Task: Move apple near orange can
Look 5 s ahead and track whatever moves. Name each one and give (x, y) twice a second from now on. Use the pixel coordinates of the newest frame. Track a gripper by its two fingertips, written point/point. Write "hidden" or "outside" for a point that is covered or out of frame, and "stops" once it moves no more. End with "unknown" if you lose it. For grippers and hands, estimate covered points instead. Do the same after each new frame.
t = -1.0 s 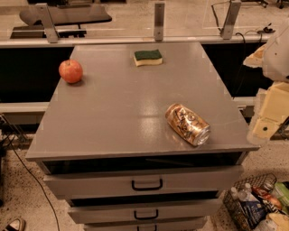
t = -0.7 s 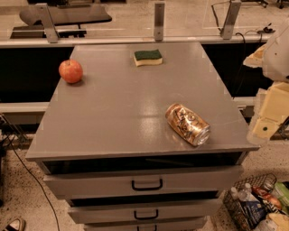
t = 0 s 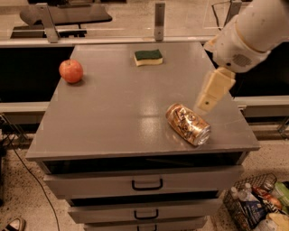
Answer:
red apple: (71, 71) (71, 71) (71, 71) (71, 71) (71, 71) (71, 71) (71, 71) (71, 71) (72, 70) (74, 65) (81, 61)
robot gripper: (199, 111)/(205, 46) (176, 101)/(186, 42) (154, 90)/(166, 37) (132, 83)/(146, 34) (111, 83)/(125, 32) (81, 82)/(98, 36) (59, 84)/(77, 47) (60, 85)/(75, 55) (65, 79)/(74, 63) (68, 75)/(77, 58) (76, 72)/(84, 53)

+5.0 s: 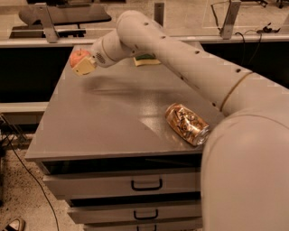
red apple: (81, 61) (102, 66) (123, 77) (133, 87) (142, 97) (149, 99) (155, 101) (159, 103) stops
robot gripper: (76, 72)/(84, 53) (97, 77)/(104, 57) (118, 88)/(125, 68) (128, 99)/(135, 78) (139, 109)/(145, 88) (144, 111)/(151, 88) (149, 113)/(157, 88) (154, 116)/(164, 85) (157, 119)/(171, 76) (168, 101)/(184, 63) (186, 78)/(204, 44)

